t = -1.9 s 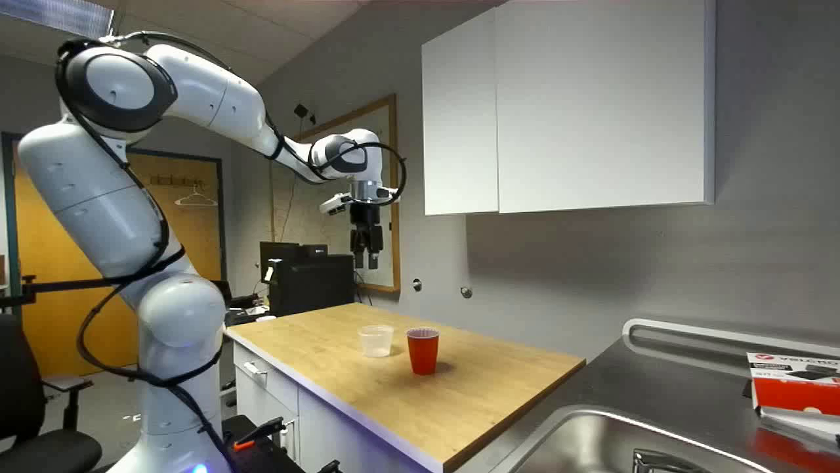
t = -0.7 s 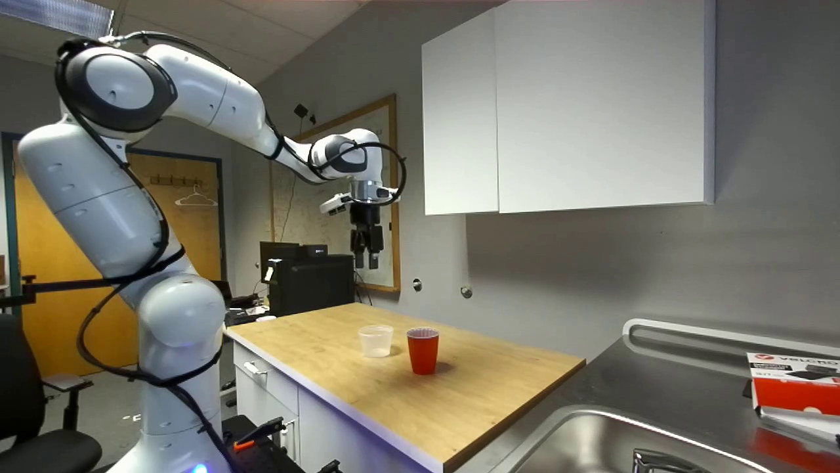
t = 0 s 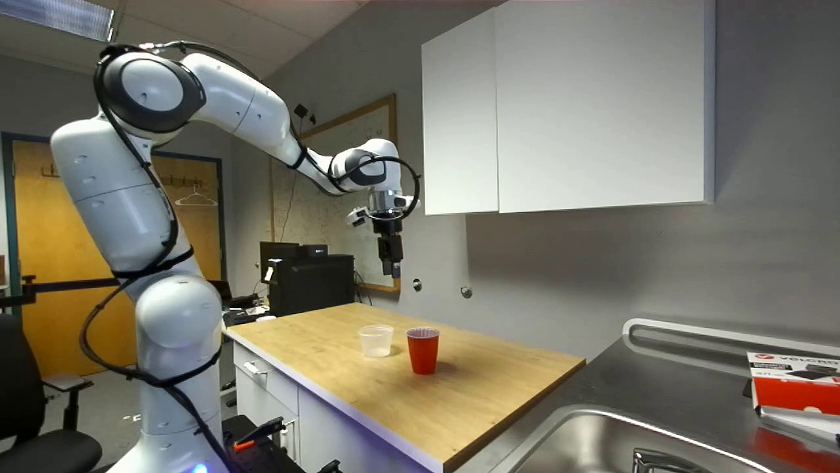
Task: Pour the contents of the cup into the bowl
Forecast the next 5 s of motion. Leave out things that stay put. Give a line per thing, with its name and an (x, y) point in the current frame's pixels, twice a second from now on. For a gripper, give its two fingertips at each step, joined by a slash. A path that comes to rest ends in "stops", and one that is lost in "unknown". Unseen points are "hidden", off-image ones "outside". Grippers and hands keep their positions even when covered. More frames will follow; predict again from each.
red plastic cup: (423, 351) (423, 351) (423, 351) (423, 351) (423, 351) (423, 351) (427, 351) (433, 343) (425, 327) (418, 312) (405, 303)
gripper: (397, 277)/(387, 275) (421, 292)/(413, 288) (430, 310)/(422, 305) (430, 328)/(423, 321) (429, 342)/(423, 332) (433, 351)/(428, 341) (432, 352)/(430, 348) (435, 339)/(435, 338) (436, 323)/(435, 322) (417, 302)/(417, 302) (403, 292)/(403, 292)

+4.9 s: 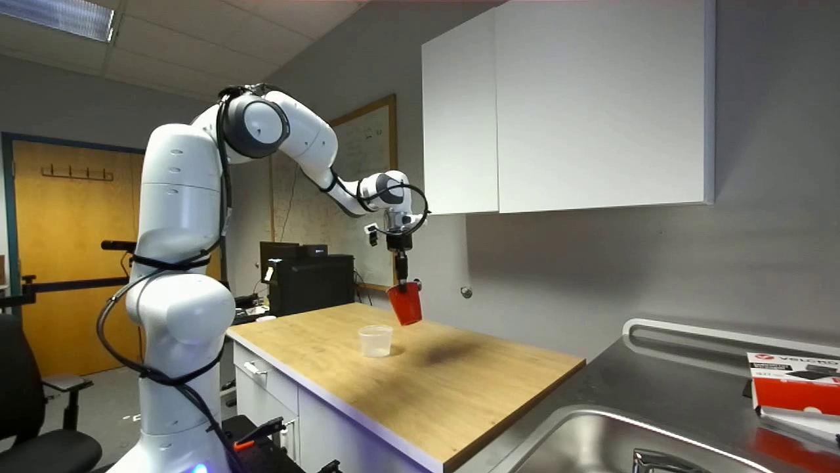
red plastic cup: (406, 302) (401, 305) (397, 306) (394, 306) (390, 299) (392, 298) (385, 292) (378, 287) (383, 279) (394, 270) (402, 262)
gripper: (404, 292)/(404, 292) (399, 294)/(399, 294) (393, 295)/(393, 296) (388, 294)/(388, 295) (383, 288)/(384, 288) (384, 288)/(385, 289) (378, 288)/(378, 289) (364, 281)/(365, 282) (365, 273)/(366, 274) (376, 263)/(377, 264) (389, 257)/(390, 257)

